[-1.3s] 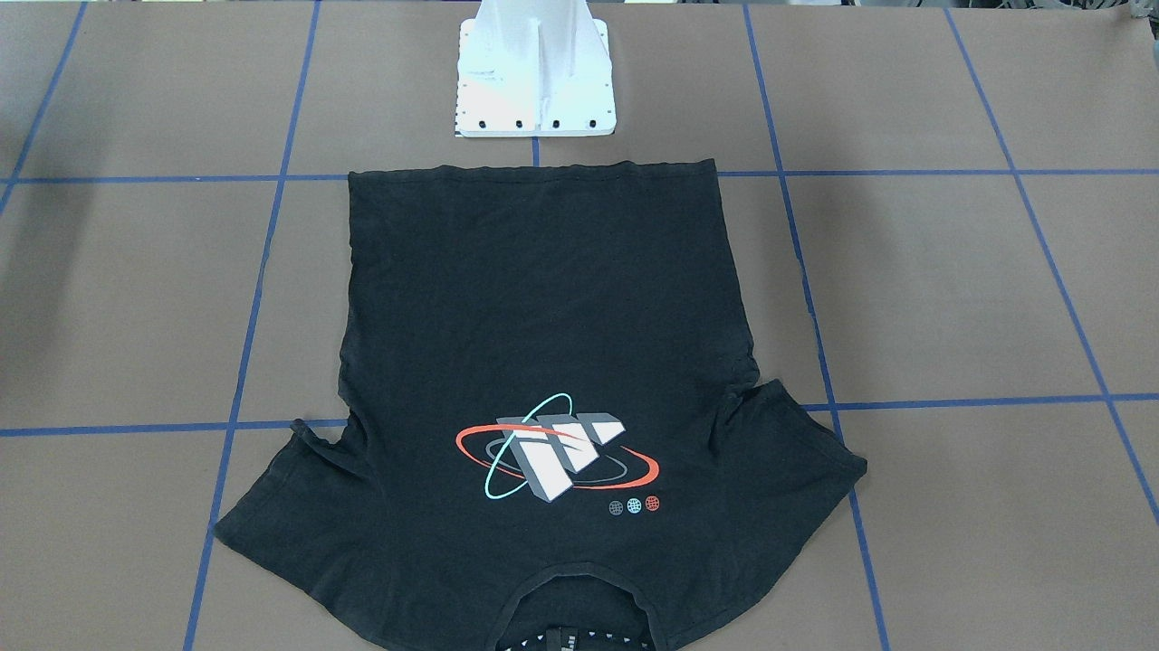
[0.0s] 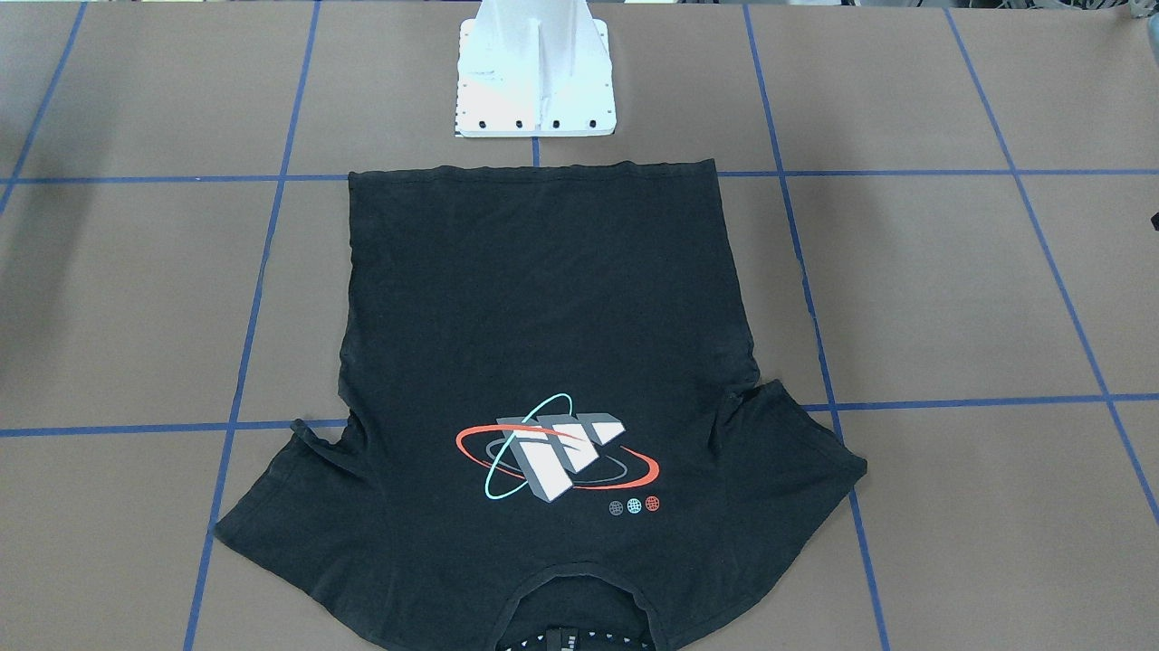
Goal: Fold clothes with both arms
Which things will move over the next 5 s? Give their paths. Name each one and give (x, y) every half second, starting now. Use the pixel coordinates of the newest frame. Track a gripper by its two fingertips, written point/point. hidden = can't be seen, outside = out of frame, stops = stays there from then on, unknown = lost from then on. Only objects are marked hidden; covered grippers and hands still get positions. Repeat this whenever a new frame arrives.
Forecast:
robot's left gripper: outside/(1157, 229) outside/(1150, 233) outside/(1132, 238) outside/(1133, 244) outside/(1132, 247) outside/(1128, 243) outside/(1123, 239) outside/(1122, 234) stops
robot's right gripper: outside outside outside (120, 495)/(53, 490) (211, 524)/(153, 512) (244, 537)/(193, 531) (244, 538)/(200, 533) (238, 539)/(203, 535) (227, 539)/(214, 537) (252, 541)/(252, 541) (376, 529)/(375, 529)

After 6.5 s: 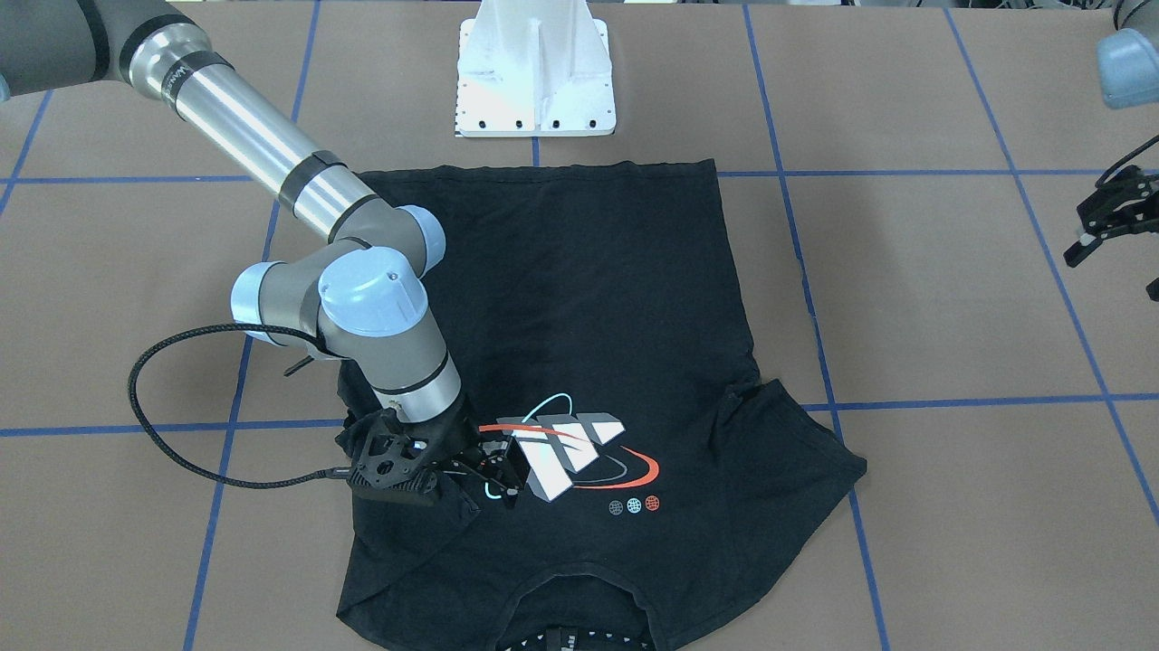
robot's left gripper: (1149, 297)/(1072, 266) (1022, 400)/(955, 372) (944, 458)/(894, 432) (895, 460)/(865, 444) (884, 466)/(855, 452) (872, 469)/(847, 456) (858, 465)/(850, 461) (827, 453)/(827, 453) (751, 453)/(751, 453) (683, 462)/(683, 462) (661, 473)/(648, 472)
robot's right gripper: (507, 506)/(446, 499) (452, 417)/(390, 418) (401, 348)/(342, 353) (394, 350)/(335, 354) (392, 354)/(333, 358) (391, 355)/(332, 359) (387, 359)/(328, 362) (384, 361)/(325, 364) stops

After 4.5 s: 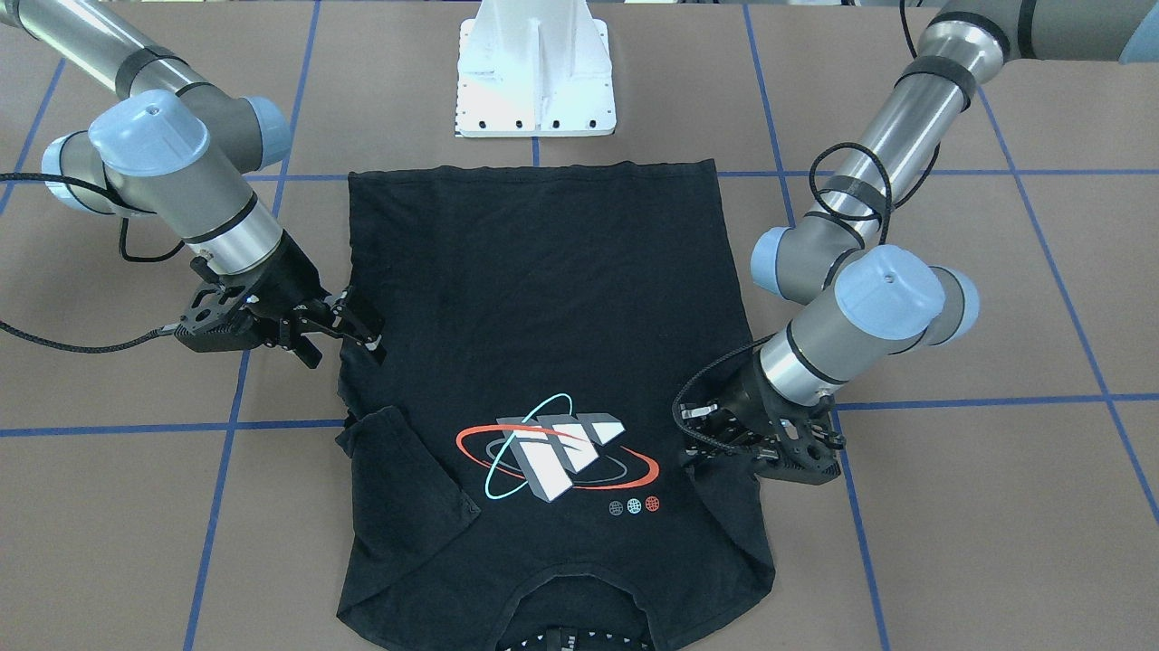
robot's left gripper: (683, 462)/(682, 462) (661, 473)/(647, 472) (688, 440)/(635, 429) (709, 358)/(660, 341) (730, 297)/(679, 278) stops
robot's right gripper: (380, 362)/(321, 365) (378, 363)/(320, 365) (376, 353)/(317, 350) (379, 271)/(330, 252) (380, 204)/(343, 184) (365, 178)/(330, 159) (368, 176)/(334, 157) (376, 182)/(344, 165) (371, 187)/(348, 175) (367, 190)/(348, 180) (357, 188)/(354, 186)

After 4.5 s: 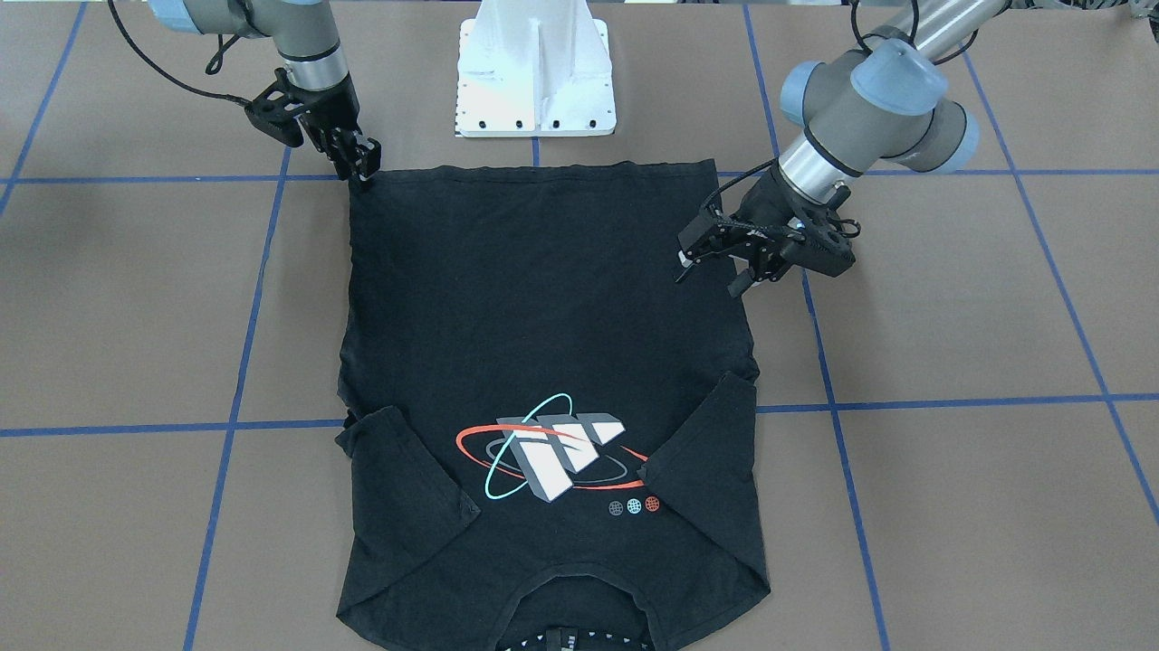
black printed T-shirt: (549, 412) (549, 412) (545, 408) (540, 403) (536, 398) (536, 398) (536, 398) (536, 398) (536, 398) (534, 391) (529, 380)
robot's left gripper: (728, 296)/(676, 281) (727, 295)/(675, 279) (712, 234)/(662, 220) (721, 170)/(677, 165) (728, 154)/(684, 154) (721, 144)/(681, 147) (709, 148)/(684, 151) (710, 151)/(687, 154) (709, 153)/(691, 155) (701, 153)/(700, 153) (701, 125)/(700, 126)
robot's right gripper: (367, 190)/(348, 180) (357, 187)/(354, 186) (357, 177)/(356, 176) (357, 164)/(355, 163) (348, 160)/(347, 159) (348, 159)/(346, 159) (348, 159)/(346, 158) (348, 159)/(346, 159) (348, 159)/(346, 159) (347, 159)/(346, 159) (338, 143)/(336, 142)

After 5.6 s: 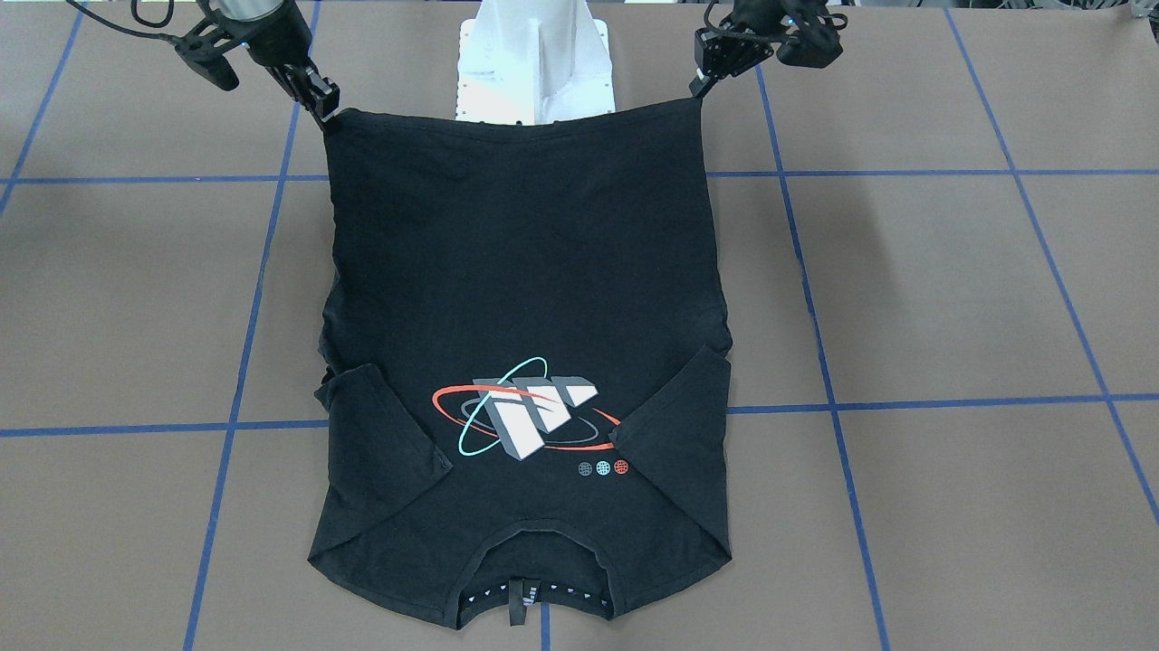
black printed T-shirt: (523, 365) (525, 393) (526, 421) (527, 449) (527, 457) stops
robot's left gripper: (694, 97)/(694, 97) (717, 203)/(716, 203) (762, 311)/(762, 311) (779, 383)/(778, 383) (777, 445)/(777, 446) (784, 506)/(773, 509) (806, 521)/(781, 528) (804, 513)/(778, 519) (803, 505)/(776, 512) stops
robot's right gripper: (333, 133)/(332, 132) (322, 207)/(321, 206) (290, 325)/(289, 323) (276, 425)/(275, 423) (288, 498)/(286, 496) (294, 527)/(291, 524) (314, 554)/(279, 507) (327, 428)/(287, 388) (351, 348)/(311, 320) stops

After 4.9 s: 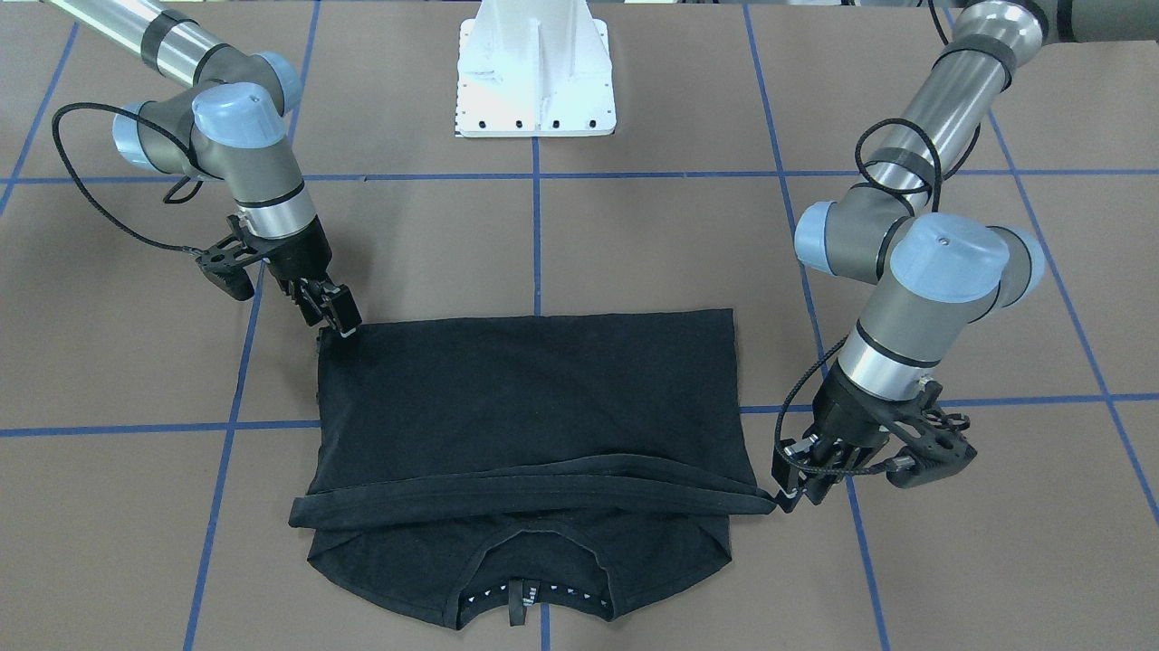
black printed T-shirt: (527, 459) (527, 459) (517, 452) (482, 420) (440, 349) (443, 325) (446, 301) (447, 289) stops
robot's left gripper: (809, 501)/(783, 508) (812, 497)/(786, 504) (813, 496)/(787, 503) (810, 492)/(784, 498) (783, 465)/(756, 469) (758, 409)/(732, 412) (710, 356)/(683, 359) (684, 330)/(658, 336) (687, 312)/(660, 319) stops
robot's right gripper: (351, 347)/(317, 324) (345, 346)/(331, 336) (330, 335)/(328, 334) (287, 273)/(286, 272) (323, 146)/(322, 145) (386, 73)/(383, 71) (388, 110)/(359, 82) (372, 203)/(341, 167) (368, 250)/(336, 216) (375, 264)/(342, 231) (370, 265)/(337, 231)

